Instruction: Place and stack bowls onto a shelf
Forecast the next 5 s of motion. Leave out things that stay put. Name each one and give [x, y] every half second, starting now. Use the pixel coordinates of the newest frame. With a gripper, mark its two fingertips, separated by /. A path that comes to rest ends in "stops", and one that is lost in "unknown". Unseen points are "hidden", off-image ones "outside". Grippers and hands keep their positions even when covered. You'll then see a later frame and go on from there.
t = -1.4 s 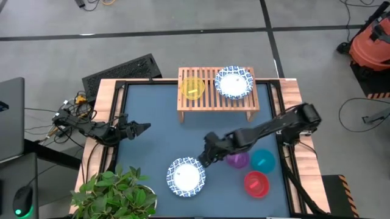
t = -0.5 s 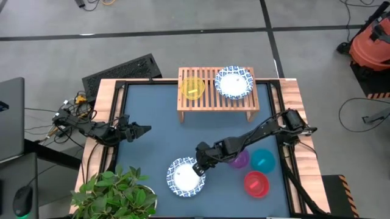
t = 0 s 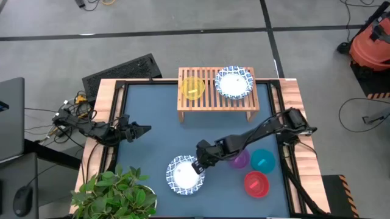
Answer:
blue patterned white bowl: [185, 175] [207, 135] [229, 95] [235, 77] [233, 80] stops
purple bowl: [238, 157] [238, 157] [238, 157] [238, 157] [238, 157] [238, 157] [238, 157] [238, 157] [238, 157] [238, 157] [222, 139]
robot's right gripper: [198, 166]/[198, 166] [212, 131]/[212, 131] [243, 86]/[243, 86] [252, 80]/[252, 80] [248, 83]/[248, 83] [247, 82]/[251, 83] [249, 95]/[255, 95] [246, 135]/[253, 133] [243, 151]/[249, 148] [245, 156]/[247, 155] [234, 147]/[234, 147]

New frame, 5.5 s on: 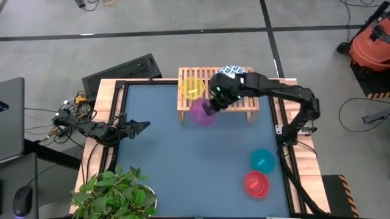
purple bowl: [203, 112] [188, 92] [194, 83] [195, 85] stops
teal bowl: [263, 161] [263, 161] [263, 161] [263, 161] [263, 161] [263, 161] [263, 161] [262, 162] [262, 162] [250, 152] [235, 138]
robot's right gripper: [209, 110]/[209, 110] [194, 89]/[195, 89] [201, 82]/[201, 81] [202, 81]/[204, 81] [209, 78]/[213, 77] [232, 107]/[236, 105] [259, 148]/[264, 147] [270, 161]/[275, 161] [270, 168]/[275, 168] [265, 162]/[265, 162] [246, 148]/[246, 148]

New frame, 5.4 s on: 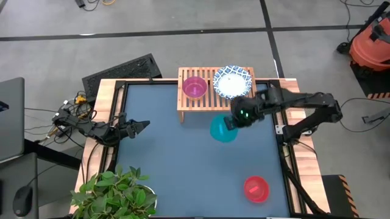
teal bowl: [224, 128] [204, 96] [199, 86] [197, 82] [197, 82] stops
robot's right gripper: [234, 127]/[234, 127] [214, 92]/[214, 92] [204, 81]/[204, 81] [205, 79]/[206, 79] [204, 78]/[207, 77] [204, 73]/[209, 71] [202, 75]/[203, 75] [205, 74]/[205, 74] [216, 117]/[217, 116] [246, 167]/[249, 164] [263, 184]/[270, 177]

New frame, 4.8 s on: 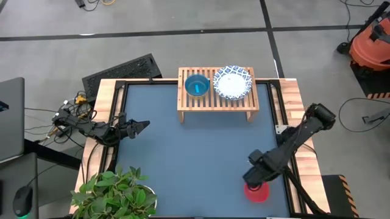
red bowl: [257, 189] [257, 189] [255, 183] [236, 156] [211, 100] [198, 79] [199, 80] [199, 83] stops
robot's right gripper: [264, 176]/[271, 170] [264, 185]/[270, 179] [266, 180]/[266, 180] [245, 152]/[245, 151] [221, 95]/[222, 95] [204, 74]/[205, 74] [209, 81]/[209, 81] [207, 80]/[210, 79] [211, 70]/[214, 68] [251, 76]/[254, 72] [264, 94]/[265, 91]

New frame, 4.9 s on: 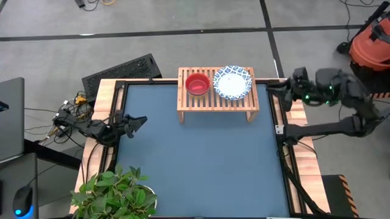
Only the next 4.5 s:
robot's left gripper: [146, 118]/[146, 118] [146, 119]/[147, 120] [148, 123]/[149, 124] stops
robot's right gripper: [265, 89]/[267, 86] [261, 107]/[260, 104] [251, 118]/[251, 114] [245, 126]/[245, 122] stops

